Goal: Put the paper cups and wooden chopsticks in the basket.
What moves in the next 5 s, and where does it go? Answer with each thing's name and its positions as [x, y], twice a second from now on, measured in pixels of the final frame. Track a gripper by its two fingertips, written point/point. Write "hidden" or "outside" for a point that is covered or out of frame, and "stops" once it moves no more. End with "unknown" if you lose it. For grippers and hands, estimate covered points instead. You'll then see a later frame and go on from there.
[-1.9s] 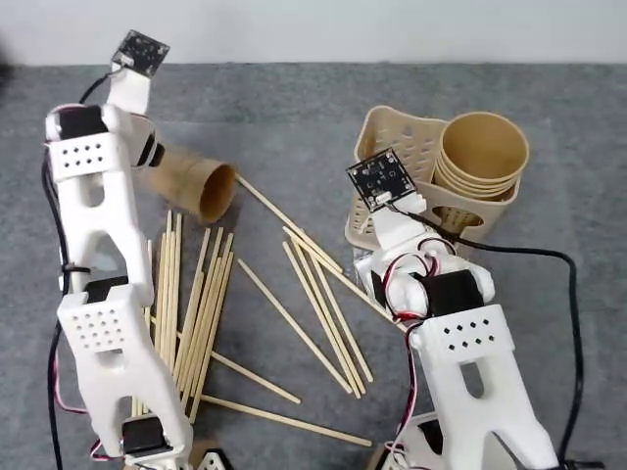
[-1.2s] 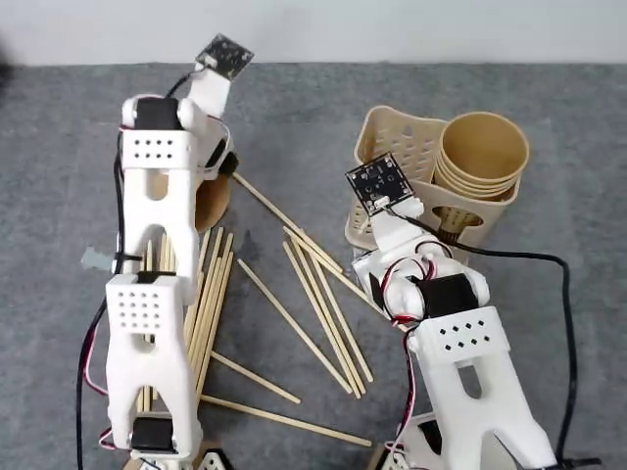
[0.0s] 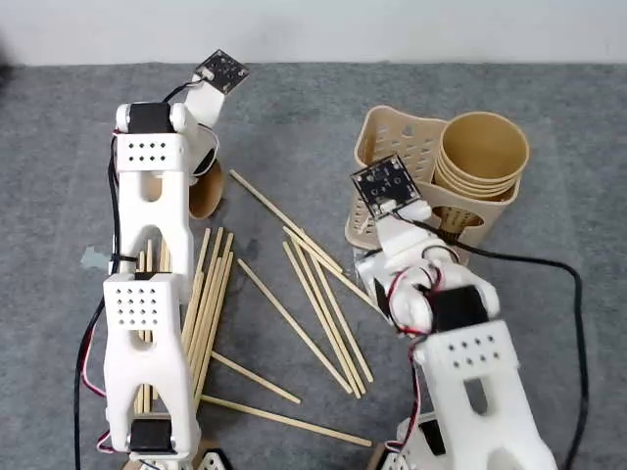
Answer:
brown paper cup: [188, 184] [240, 144] [292, 104] [378, 86] [489, 102] [510, 132] [508, 131] [494, 138] [486, 144] stops
left gripper: [192, 190]/[202, 182] [227, 136]/[239, 135] [261, 83]/[276, 89] [334, 52]/[349, 60] [443, 60]/[456, 65] [474, 92]/[486, 98] [424, 60]/[476, 80] [374, 64]/[426, 88] [275, 81]/[316, 96] [113, 149]/[149, 153] [93, 230]/[137, 233]
right gripper: [370, 266]/[396, 255] [449, 257]/[469, 254] [527, 248]/[543, 253] [576, 243]/[588, 254] [579, 245]/[590, 257] [578, 246]/[590, 258] [574, 244]/[586, 255] [557, 239]/[571, 249] [512, 236]/[530, 241] [427, 246]/[453, 243] [372, 284]/[398, 272]

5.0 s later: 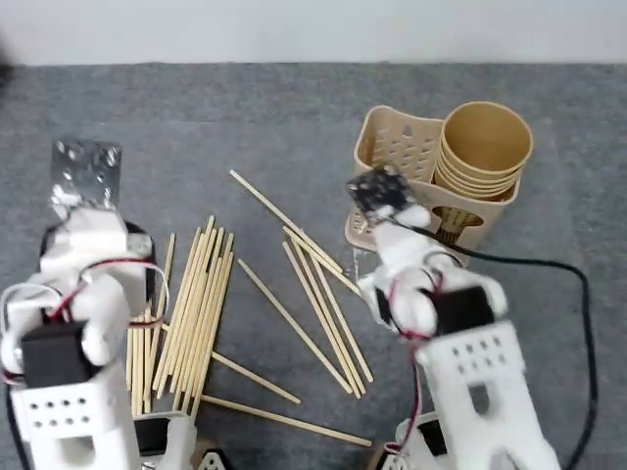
wooden chopstick: [336, 305] [336, 305] [336, 305] [334, 301] [331, 293] [328, 286] [323, 229] [326, 179] [361, 152] [396, 126] [420, 128]
wooden chopstick: [328, 315] [328, 315] [328, 315] [328, 310] [328, 301] [327, 293] [321, 236] [322, 185] [357, 158] [392, 131] [416, 134]
wooden chopstick: [321, 319] [321, 319] [321, 319] [322, 315] [324, 307] [326, 300] [308, 300] [293, 300] [288, 301] [282, 302] [279, 303]
left gripper: [93, 230]/[137, 233] [122, 274]/[162, 276] [115, 283]/[150, 280] [113, 286]/[145, 282] stops
right gripper: [372, 284]/[398, 272] [312, 292]/[337, 276] [298, 283]/[324, 266] [291, 275]/[315, 260] [291, 267]/[307, 256] [290, 258]/[299, 252] [292, 198]/[302, 191] [301, 141]/[313, 135] [339, 102]/[352, 97] [376, 63]/[392, 59] [402, 63]/[419, 59]

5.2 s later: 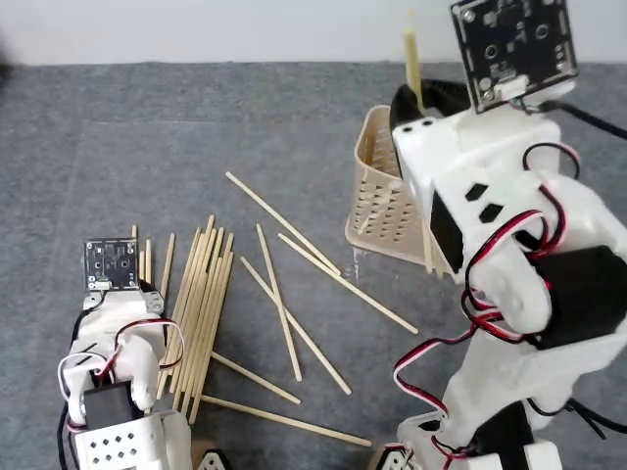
wooden chopstick: [423, 147] [409, 186] [386, 180] [407, 99] [387, 105] [378, 129] [385, 152] stops
wooden chopstick: [419, 153] [405, 188] [382, 181] [402, 104] [385, 112] [376, 137] [381, 157] stops
wooden chopstick: [279, 303] [279, 303] [279, 303] [279, 303] [279, 303] [279, 303] [279, 303] [279, 303] [279, 303] [278, 303] [291, 279]
wooden chopstick: [295, 326] [295, 326] [295, 326] [295, 326] [295, 326] [295, 326] [295, 326] [295, 326] [295, 327] [299, 330] [311, 314]
right gripper: [405, 86]/[422, 81] [387, 127]/[405, 119] [361, 121]/[380, 113] [387, 20]/[404, 19] [392, 15]/[420, 11] [362, 97]/[395, 87] [307, 215]/[335, 202] [259, 283]/[287, 268] [256, 297]/[282, 283] [264, 292]/[274, 285] [275, 263]/[285, 257]

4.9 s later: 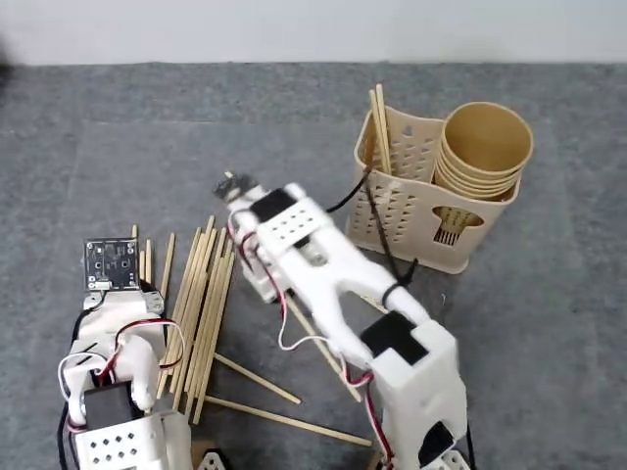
wooden chopstick: [286, 294] [319, 214] [380, 121] [410, 92] [395, 159] stops
wooden chopstick: [308, 327] [332, 253] [380, 161] [406, 120] [386, 180] stops
wooden chopstick: [131, 307] [131, 307] [131, 307] [131, 307] [131, 307] [131, 307] [131, 307] [131, 307] [131, 307] [129, 305] [130, 293]
wooden chopstick: hidden hidden hidden hidden hidden hidden [135, 358] [135, 358] [135, 358] [125, 357] [105, 354]
wooden chopstick: [141, 336] [141, 336] [141, 336] [141, 336] [141, 336] [141, 336] [141, 336] [141, 336] [140, 335] [132, 333] [128, 332]
wooden chopstick: [148, 326] [148, 326] [148, 326] [148, 326] [148, 326] [148, 326] [148, 326] [147, 326] [144, 325] [134, 322] [126, 318]
left gripper: [113, 287]/[145, 284] [113, 287]/[145, 284] [113, 287]/[145, 284] [113, 287]/[145, 284] [113, 287]/[145, 284] [110, 284]/[143, 282] [106, 276]/[141, 282] [117, 272]/[151, 278] [125, 274]/[149, 278] [133, 267]/[146, 270] [152, 243]/[163, 247]
right gripper: [269, 277]/[279, 271] [305, 205]/[317, 199] [371, 118]/[389, 115] [412, 38]/[433, 38] [398, 75]/[429, 66] [372, 199]/[404, 194] [345, 262]/[372, 257] [351, 270]/[379, 264] [353, 271]/[381, 265] [353, 271]/[381, 265] [345, 284]/[371, 278]

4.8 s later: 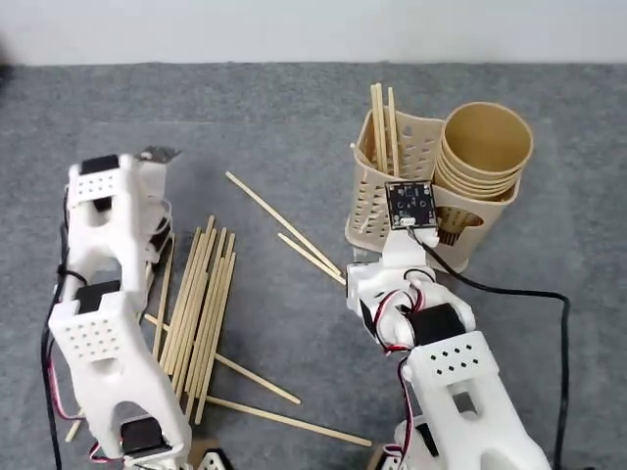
wooden chopstick: [125, 302] [136, 281] [186, 216] [263, 121] [353, 83] [391, 126] [391, 156] stops
wooden chopstick: [109, 355] [100, 353] stops
left gripper: [139, 260]/[150, 264] [171, 216]/[182, 220] [226, 139]/[239, 142] [297, 40]/[312, 41] [370, 2]/[387, 4] [399, 12]/[428, 19] [296, 52]/[334, 58] [127, 110]/[165, 112] [107, 219]/[140, 232] [119, 271]/[149, 286] [126, 280]/[154, 292]
right gripper: [353, 271]/[381, 265] [334, 303]/[355, 296] [324, 317]/[342, 310] [320, 319]/[338, 312] stops

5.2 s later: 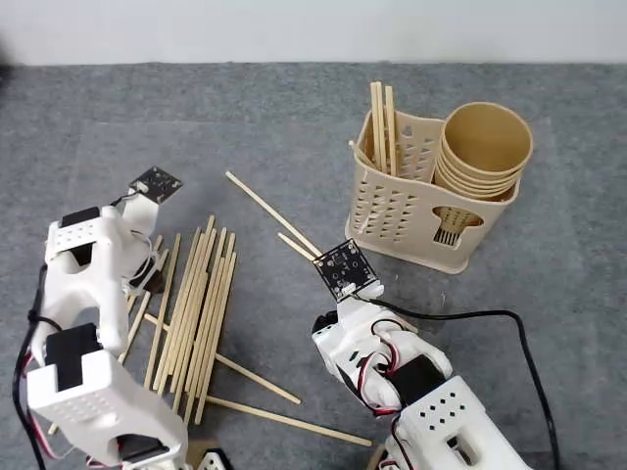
wooden chopstick: [133, 331] [106, 320] [109, 275] [172, 190] [285, 97] [369, 74] [392, 110] [402, 156] stops
wooden chopstick: [125, 315] [110, 307] [115, 264] [178, 180] [290, 89] [373, 69] [391, 107] [396, 156] stops
left gripper: [127, 281]/[155, 293] [132, 279]/[141, 287] [146, 237]/[156, 246] [212, 147]/[225, 157] [320, 25]/[337, 27] [381, 0]/[397, 0] [378, 6]/[406, 8] [363, 14]/[405, 19] [194, 65]/[233, 65] [110, 174]/[148, 179] [80, 249]/[118, 249]
right gripper: [318, 320]/[336, 312] [318, 320]/[336, 312] [318, 320]/[336, 312] [318, 320]/[336, 312] [318, 320]/[336, 312] [318, 320]/[336, 312] [318, 320]/[336, 312] [318, 320]/[336, 312] [318, 320]/[336, 312] [318, 320]/[336, 312] [304, 306]/[324, 298]

